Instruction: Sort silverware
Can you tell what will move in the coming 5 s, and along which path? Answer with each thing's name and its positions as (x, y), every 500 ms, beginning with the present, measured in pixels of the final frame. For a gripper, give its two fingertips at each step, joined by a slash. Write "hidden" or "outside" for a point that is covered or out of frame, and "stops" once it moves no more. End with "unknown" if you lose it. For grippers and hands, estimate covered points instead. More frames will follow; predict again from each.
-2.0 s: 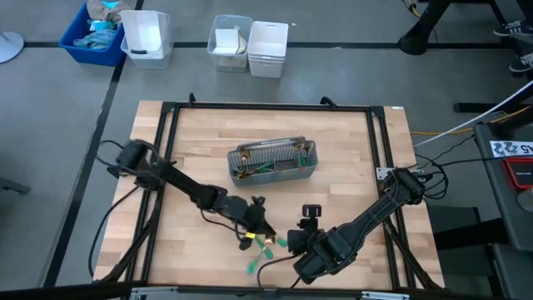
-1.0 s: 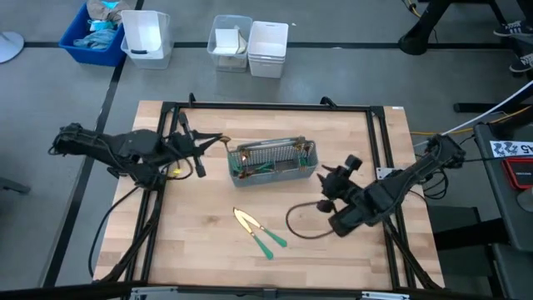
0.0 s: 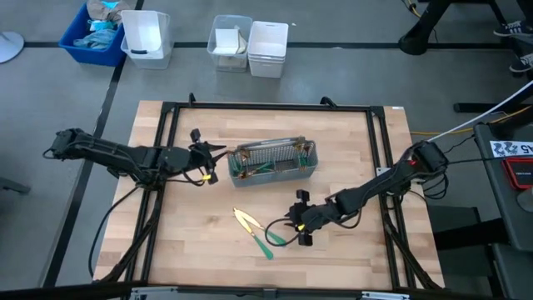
robot's left gripper: (227, 147)/(228, 151) (227, 156)/(229, 164) (225, 189)/(224, 198) (236, 219)/(234, 227) (250, 229)/(247, 237) (247, 222)/(244, 229) (242, 224)/(241, 228) (243, 227)/(243, 227) (246, 226)/(246, 227) (256, 229)/(256, 229) (265, 237)/(263, 243)
robot's right gripper: (285, 224)/(285, 216) (280, 226)/(281, 219) (280, 226)/(281, 219) (280, 226)/(281, 219) (279, 226)/(280, 219) (279, 232)/(280, 225) (279, 232)/(280, 225) (277, 233)/(277, 226) (279, 243)/(278, 237) (284, 249)/(283, 242) (284, 248)/(283, 241)

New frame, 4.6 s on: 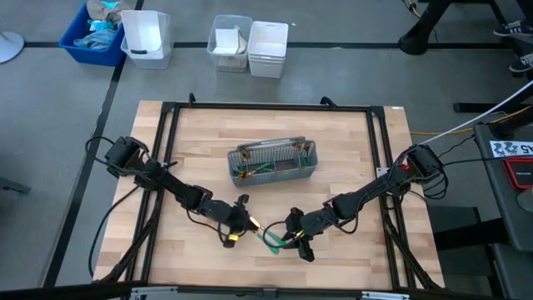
gold knife with green handle: (256, 232) (256, 231) (257, 231) (257, 230) (261, 220) stops
gold knife with green handle: (262, 227) (262, 227) (262, 227) (262, 226) (264, 217) (264, 213) stops
robot's left gripper: (258, 230)/(257, 231) (265, 239)/(263, 245) (261, 234)/(259, 237) (263, 229)/(262, 231) (270, 217)/(270, 219) stops
robot's right gripper: (284, 249)/(283, 242) (283, 248)/(283, 241) (284, 248)/(283, 241) (282, 243)/(281, 235) (285, 237)/(285, 230) (286, 227)/(287, 216) (289, 225)/(289, 215) (288, 220)/(289, 211) (288, 220)/(288, 211) (290, 224)/(290, 215) (291, 223)/(291, 219)

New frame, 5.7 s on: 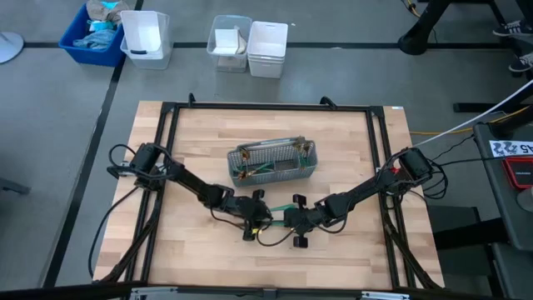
gold knife with green handle: (263, 223) (263, 225) (262, 227) (262, 227) (256, 223) (239, 201) (251, 158) (253, 161) (256, 163) stops
robot's left gripper: (273, 219)/(272, 224) (267, 226)/(265, 234) (265, 226)/(264, 229) (264, 227)/(264, 227) (262, 226)/(262, 227) (261, 208)/(261, 208) (254, 151)/(254, 152) (252, 147)/(251, 147) (255, 152)/(254, 153) stops
robot's right gripper: (289, 228)/(289, 225) (288, 231)/(288, 228) (286, 233)/(287, 230) (284, 235)/(284, 230) (286, 232)/(286, 225) (301, 206)/(301, 199) (304, 197)/(305, 190) stops

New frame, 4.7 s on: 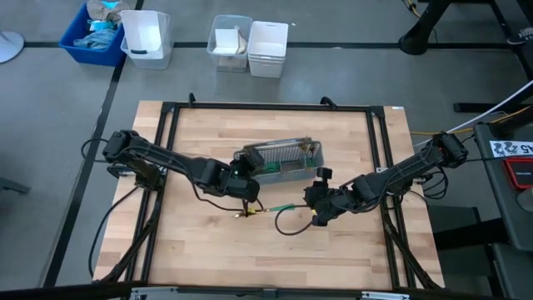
robot's left gripper: (255, 156)/(253, 157) (256, 152)/(253, 156) (252, 154)/(249, 161) (238, 187)/(239, 195) (246, 202)/(247, 210) (245, 203)/(246, 210) (250, 205)/(251, 213) stops
robot's right gripper: (304, 198)/(305, 191) (303, 198)/(304, 191) (301, 200)/(302, 193) (291, 213)/(292, 206) (290, 210)/(291, 204) (289, 213)/(290, 207) (290, 217)/(291, 211) (287, 220)/(288, 214) (287, 218)/(288, 212) (286, 218)/(287, 211) (290, 216)/(291, 210)

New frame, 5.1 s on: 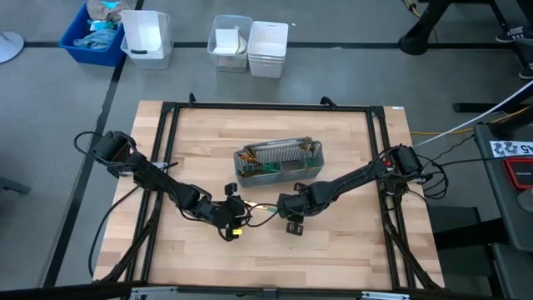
robot's left gripper: (252, 208)/(253, 216) (252, 208)/(253, 216) (253, 208)/(253, 216) (253, 208)/(253, 216) (257, 211)/(257, 219) (262, 212)/(262, 220) (259, 217)/(259, 218) stops
robot's right gripper: (290, 217)/(291, 211) (288, 219)/(290, 213) (288, 218)/(289, 213) (286, 220)/(287, 216) (283, 221)/(284, 218) (283, 226)/(284, 223) (283, 226)/(284, 223) (284, 223)/(285, 220) (284, 221)/(285, 213) stops

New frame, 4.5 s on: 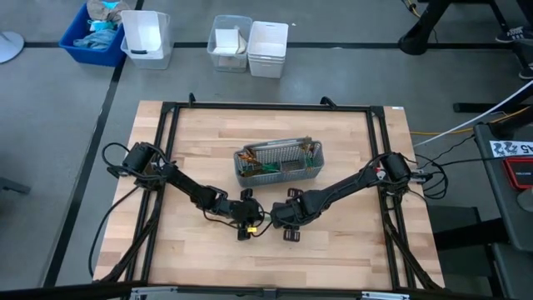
robot's right gripper: (286, 221)/(288, 212) (287, 221)/(288, 216) (286, 223)/(287, 218) (285, 225)/(286, 220) (284, 226)/(284, 220) (280, 226)/(280, 221) (280, 222)/(281, 217) (281, 221)/(281, 216) (284, 220)/(285, 215) (308, 209)/(307, 204) (290, 221)/(291, 216)

